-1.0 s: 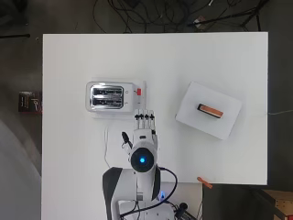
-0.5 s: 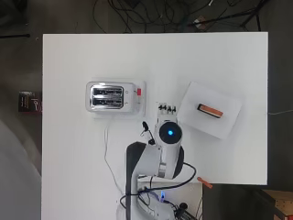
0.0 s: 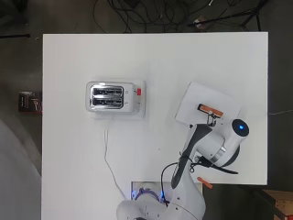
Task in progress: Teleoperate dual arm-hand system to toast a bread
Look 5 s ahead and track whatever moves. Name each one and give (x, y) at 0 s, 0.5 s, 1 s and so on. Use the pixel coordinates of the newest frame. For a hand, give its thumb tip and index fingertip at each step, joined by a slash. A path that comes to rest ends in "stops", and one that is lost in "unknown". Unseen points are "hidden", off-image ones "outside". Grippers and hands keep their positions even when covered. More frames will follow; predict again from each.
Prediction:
slice of bread: (212, 111) (212, 111) (212, 111) (212, 111) (201, 103) (157, 96) (119, 92) (107, 91) (108, 91) (104, 93) (103, 93)
white five-fingered robot hand: (191, 125)/(211, 112) (194, 120)/(212, 108) (201, 117)/(223, 102) (208, 115)/(217, 107) (199, 106)/(203, 100) (156, 99)/(159, 92) (118, 95)/(120, 88) (106, 94)/(108, 88) (108, 94)/(109, 88) (105, 96)/(106, 89) (104, 95)/(107, 85)

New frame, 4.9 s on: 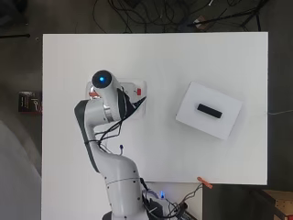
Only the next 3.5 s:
slice of bread: (102, 93) (107, 92) (109, 91) (109, 91) (109, 90) (109, 91) stops
white five-fingered robot hand: (102, 96)/(103, 88) (113, 90)/(121, 72) (154, 88)/(169, 72) (131, 88)/(142, 71) (138, 89)/(146, 77) (140, 87)/(151, 79) (141, 88)/(150, 80) (141, 89)/(150, 80)

